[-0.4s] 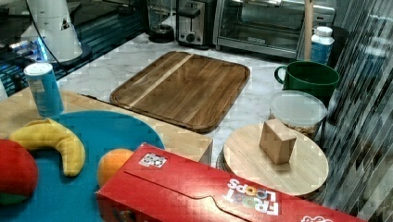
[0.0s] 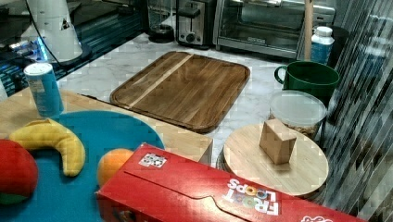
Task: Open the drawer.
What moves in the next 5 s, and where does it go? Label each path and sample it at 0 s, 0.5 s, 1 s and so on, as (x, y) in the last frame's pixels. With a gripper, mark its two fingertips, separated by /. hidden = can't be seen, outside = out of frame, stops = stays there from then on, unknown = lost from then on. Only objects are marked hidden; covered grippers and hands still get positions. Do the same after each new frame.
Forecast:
robot gripper: outside outside outside (167, 38)/(192, 31) (160, 55)/(186, 46) (152, 73)/(179, 62) (148, 89)/(175, 77) (147, 104)/(174, 92) (146, 119)/(173, 107) (142, 120)/(170, 109) (139, 122)/(168, 111)

